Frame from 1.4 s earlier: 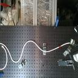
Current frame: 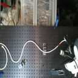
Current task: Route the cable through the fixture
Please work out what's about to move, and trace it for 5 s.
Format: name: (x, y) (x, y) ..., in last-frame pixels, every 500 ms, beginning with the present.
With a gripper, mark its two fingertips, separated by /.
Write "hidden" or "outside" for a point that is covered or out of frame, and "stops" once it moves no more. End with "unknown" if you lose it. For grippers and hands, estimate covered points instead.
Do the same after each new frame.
robot's right gripper: (70, 56)/(71, 55) (69, 59)/(69, 58) (68, 61)/(69, 61) (69, 61)/(69, 61) (73, 58)/(74, 58) (75, 54)/(76, 53) (75, 57)/(76, 56) (73, 56)/(74, 55) (70, 57)/(71, 56) (67, 57)/(67, 57) (68, 58)/(69, 58)

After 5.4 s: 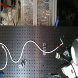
white cable with red band: (30, 52) (30, 52) (30, 52) (30, 52) (30, 52) (30, 52) (30, 52) (30, 51) (30, 51) (30, 50) (29, 50)
robot's right gripper: (68, 58)/(68, 57) (68, 59)/(68, 59) (66, 58)/(66, 57) (63, 58)/(63, 57) (63, 58)/(63, 57) (64, 55)/(65, 55) (66, 53)/(67, 53) (66, 51)/(67, 51) (65, 48)/(66, 47) (62, 47)/(62, 46) (58, 45)/(59, 45)

